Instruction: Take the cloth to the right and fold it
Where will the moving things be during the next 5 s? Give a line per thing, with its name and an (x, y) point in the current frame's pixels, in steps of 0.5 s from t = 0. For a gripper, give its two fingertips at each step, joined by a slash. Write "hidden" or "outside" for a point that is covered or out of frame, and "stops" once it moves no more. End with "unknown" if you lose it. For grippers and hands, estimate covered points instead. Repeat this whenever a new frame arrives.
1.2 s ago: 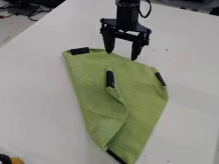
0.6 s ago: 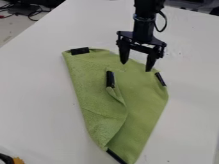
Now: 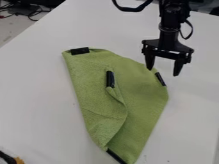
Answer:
green cloth: (117, 96) (117, 96) (117, 96) (117, 96) (117, 96) (115, 96) (112, 97) (105, 99) (97, 101) stops
black robot gripper: (150, 70)/(175, 76) (158, 76)/(184, 81) (158, 78)/(183, 84) (157, 81)/(181, 86) (157, 82)/(168, 85) (153, 83)/(157, 84) (146, 83)/(151, 85) (114, 84)/(119, 85) (82, 84)/(87, 85) (72, 80)/(85, 80) (54, 54)/(78, 61)

